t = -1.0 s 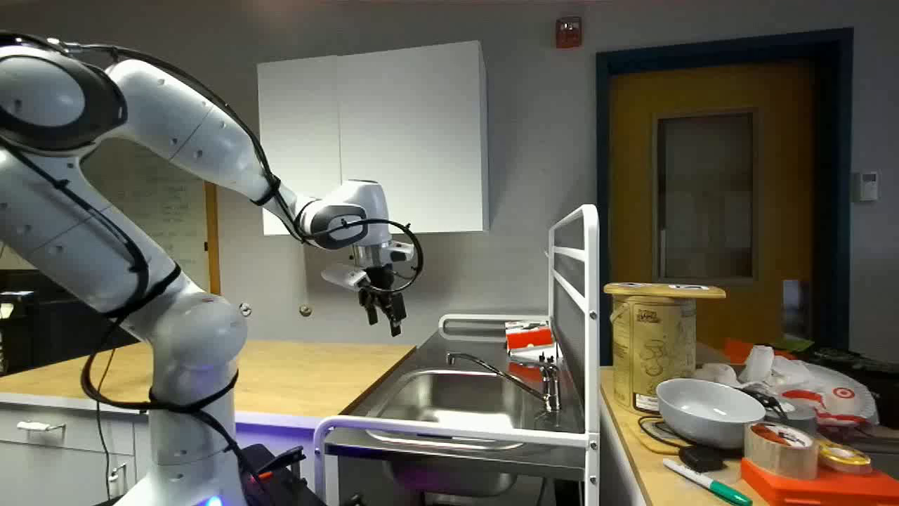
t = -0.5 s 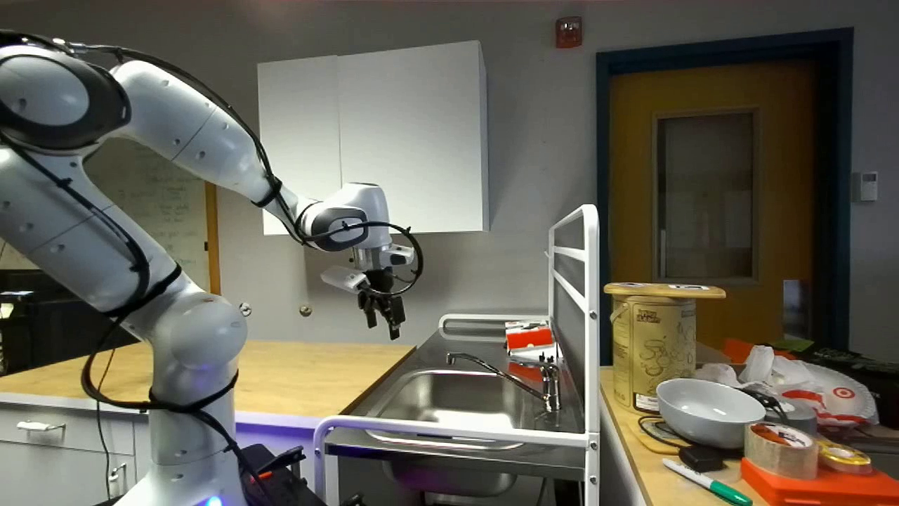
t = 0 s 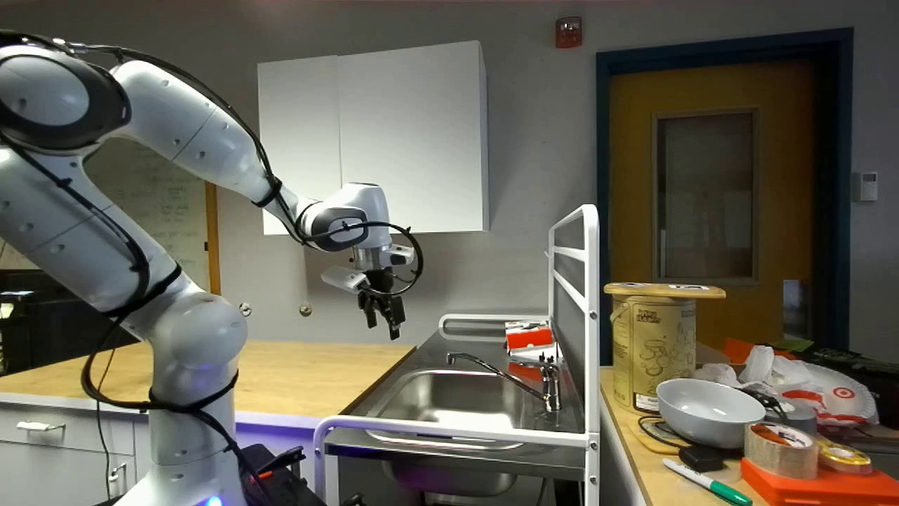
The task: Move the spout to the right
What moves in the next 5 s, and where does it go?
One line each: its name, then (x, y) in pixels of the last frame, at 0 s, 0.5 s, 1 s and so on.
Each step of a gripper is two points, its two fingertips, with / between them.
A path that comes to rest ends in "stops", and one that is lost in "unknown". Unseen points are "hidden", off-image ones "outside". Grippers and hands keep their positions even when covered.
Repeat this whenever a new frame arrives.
gripper: (394, 337)/(373, 326) (396, 336)/(375, 325) (405, 335)/(384, 324) (432, 336)/(418, 324) (453, 347)/(447, 335) (466, 358)/(465, 348) (476, 369)/(475, 361) (480, 370)/(479, 368) (479, 372)/(479, 371) (482, 375)/(482, 375) (484, 386)/(484, 386)

